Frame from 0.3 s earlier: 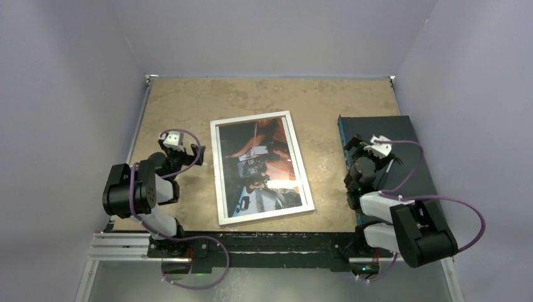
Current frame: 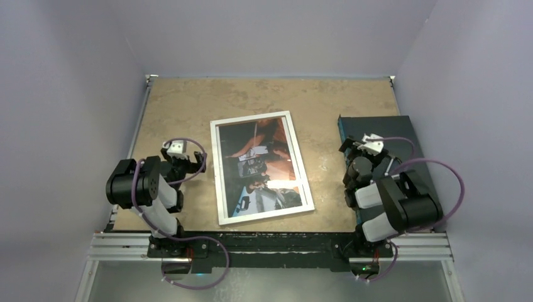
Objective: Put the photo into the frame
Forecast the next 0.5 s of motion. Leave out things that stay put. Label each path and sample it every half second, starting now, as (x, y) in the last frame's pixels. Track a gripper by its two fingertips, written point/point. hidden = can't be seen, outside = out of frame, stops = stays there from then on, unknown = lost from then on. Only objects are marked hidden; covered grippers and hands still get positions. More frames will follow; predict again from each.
robot's left gripper: (183, 149)/(205, 152) (182, 138)/(205, 141)

